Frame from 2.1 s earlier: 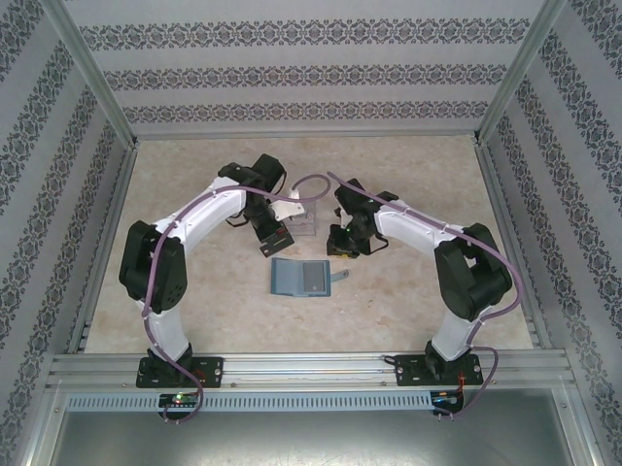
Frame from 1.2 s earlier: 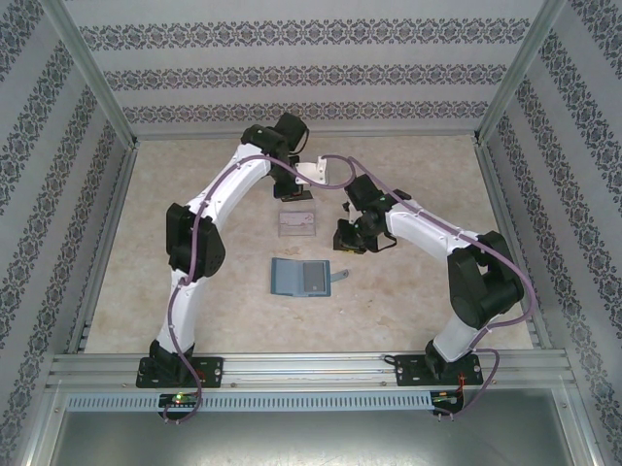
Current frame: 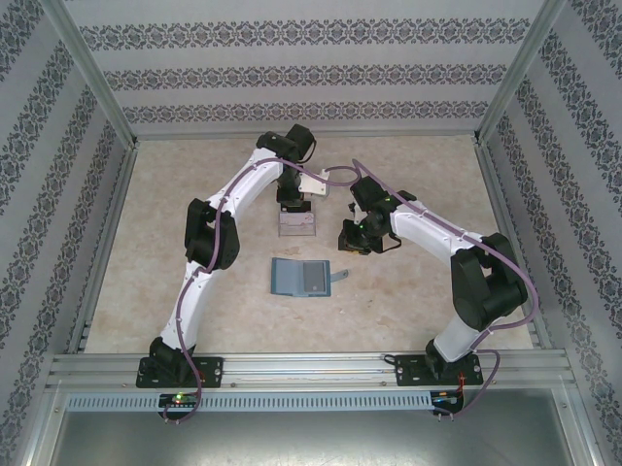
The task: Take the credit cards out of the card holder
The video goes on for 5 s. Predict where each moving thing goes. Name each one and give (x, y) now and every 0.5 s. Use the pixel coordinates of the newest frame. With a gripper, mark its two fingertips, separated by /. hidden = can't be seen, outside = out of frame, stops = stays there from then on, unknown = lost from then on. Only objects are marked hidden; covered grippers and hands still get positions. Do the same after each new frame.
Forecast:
robot's left gripper: (295, 198)/(295, 202) (294, 192)/(294, 195) (295, 195)/(295, 199) (295, 195)/(295, 200) (292, 190)/(293, 196) (286, 190)/(291, 194) (284, 212)/(292, 213) (280, 216)/(288, 215) (290, 240)/(297, 238) (307, 262)/(314, 260) (322, 274)/(326, 272)
robot's right gripper: (342, 249)/(348, 251) (342, 249)/(348, 251) (342, 249)/(348, 251) (343, 250)/(349, 251) (343, 249)/(349, 251) (340, 252)/(346, 254) (331, 260)/(337, 261) (333, 271)/(339, 272) (335, 276)/(341, 277) stops

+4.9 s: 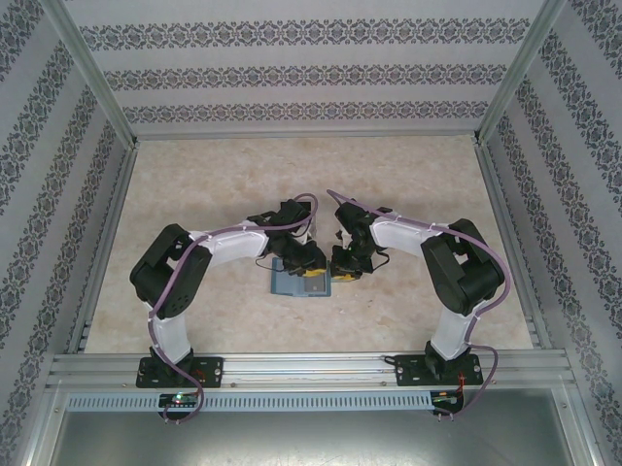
robot's left gripper: (320, 272)/(325, 270) (323, 278)/(327, 276) (315, 277)/(321, 276) (305, 273)/(313, 272) (308, 274)/(315, 274) (322, 276)/(327, 276) (311, 277)/(318, 276) (297, 275)/(308, 276) (287, 273)/(301, 276) (279, 272)/(291, 275) (272, 277)/(283, 280)

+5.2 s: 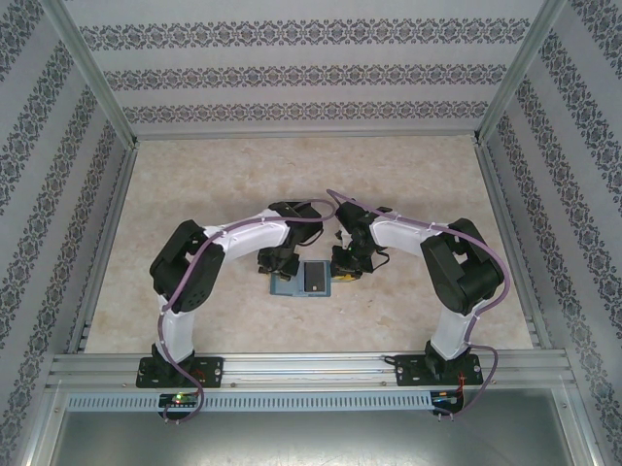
robot's left gripper: (268, 274)/(279, 277) (274, 262)/(284, 265) (304, 269)/(310, 269) (301, 280)/(301, 280) (298, 282)/(298, 282) (296, 279)/(299, 278) (304, 268)/(309, 267) (303, 271)/(307, 270) stops
robot's right gripper: (335, 278)/(341, 279) (335, 278)/(341, 279) (335, 278)/(340, 279) (329, 274)/(334, 275) (322, 272)/(327, 274) stops

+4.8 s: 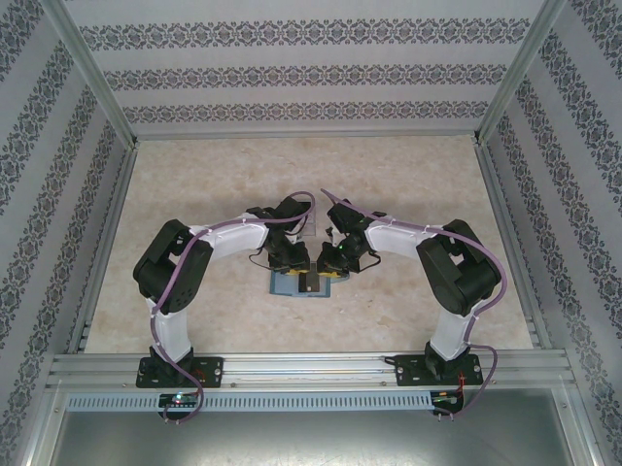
black credit card: (309, 277) (308, 277) (308, 277) (308, 277) (310, 277) (309, 277) (302, 276) (294, 271) (292, 255) (297, 234) (298, 217)
robot's left gripper: (298, 272)/(305, 270) (297, 270)/(302, 269) (296, 270)/(302, 269) (298, 272)/(303, 271) (300, 272)/(305, 271) (300, 270)/(302, 270) (294, 266)/(294, 266) (290, 259)/(290, 259) (287, 246)/(287, 246) (298, 228)/(298, 228) (301, 207)/(301, 207)
robot's right gripper: (320, 274)/(325, 275) (320, 274)/(326, 275) (320, 274)/(326, 275) (320, 274)/(326, 275) (320, 274)/(326, 275) (320, 274)/(326, 275) (320, 274)/(326, 275) (320, 274)/(326, 275) (325, 273)/(330, 274) (332, 269)/(338, 270) (339, 264)/(344, 265)

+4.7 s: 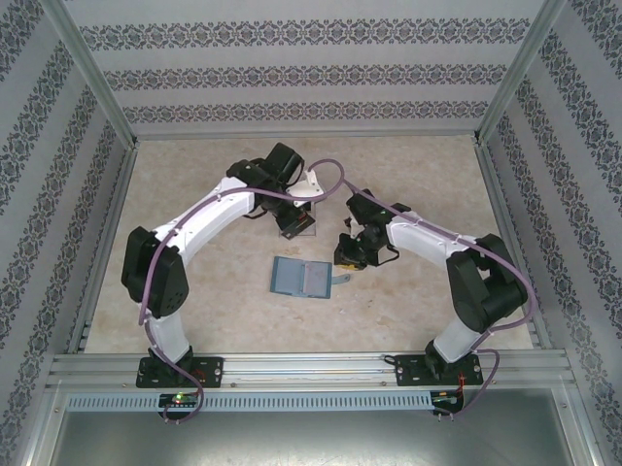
black credit card: (298, 226) (297, 211) (296, 203) stops
robot's left gripper: (300, 220)/(300, 220) (302, 204)/(302, 204) (299, 199)/(299, 199) (297, 205)/(297, 206) (297, 194)/(296, 202) (297, 195)/(301, 200) (300, 209)/(305, 211) (299, 231)/(304, 231) (310, 255)/(315, 253) (319, 268)/(323, 267) (321, 276)/(324, 275)
robot's right gripper: (337, 265)/(343, 267) (339, 264)/(344, 266) (339, 266)/(345, 267) (340, 267)/(345, 269) (339, 267)/(345, 269) (338, 266)/(344, 268) (334, 268)/(340, 269) (330, 270)/(335, 272) (331, 275)/(336, 276) stops

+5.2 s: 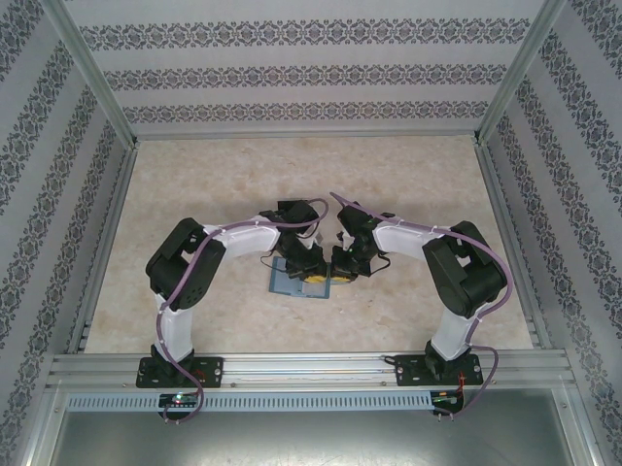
robot's left gripper: (321, 280)/(324, 279) (321, 282)/(324, 281) (313, 280)/(317, 280) (300, 278)/(311, 279) (292, 273)/(307, 276) (286, 272)/(295, 274) (286, 274)/(286, 274) (279, 278)/(284, 280) (272, 276)/(281, 279) (258, 271)/(265, 274) (261, 265)/(268, 266)

